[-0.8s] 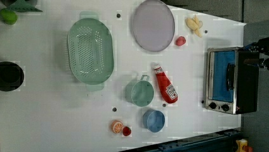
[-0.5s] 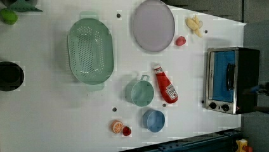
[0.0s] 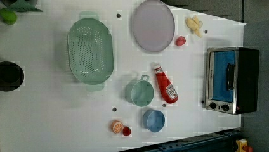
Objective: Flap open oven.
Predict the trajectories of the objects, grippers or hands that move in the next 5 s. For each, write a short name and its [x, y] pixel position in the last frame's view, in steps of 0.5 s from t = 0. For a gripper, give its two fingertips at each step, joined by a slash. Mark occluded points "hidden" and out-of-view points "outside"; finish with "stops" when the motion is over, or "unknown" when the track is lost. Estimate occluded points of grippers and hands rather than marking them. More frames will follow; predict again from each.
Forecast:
blue oven door with black handle: [224, 76] [224, 76] [224, 76] [224, 76] [224, 76] [224, 76] [223, 76] [222, 76] [218, 76] [213, 76] [207, 75]
black robot gripper: outside [248, 96]/[251, 100] [244, 89]/[247, 93] [242, 81]/[244, 83] [238, 81]/[240, 82] [234, 79]/[235, 80] [229, 76]/[231, 78] [224, 75]/[226, 77] [215, 75]/[217, 77] [205, 75]/[206, 77] [197, 76]/[195, 77]

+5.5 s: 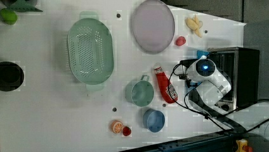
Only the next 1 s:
black robot gripper: [187, 76]/[184, 77] [185, 69]/[183, 70] [206, 58]/[203, 56]

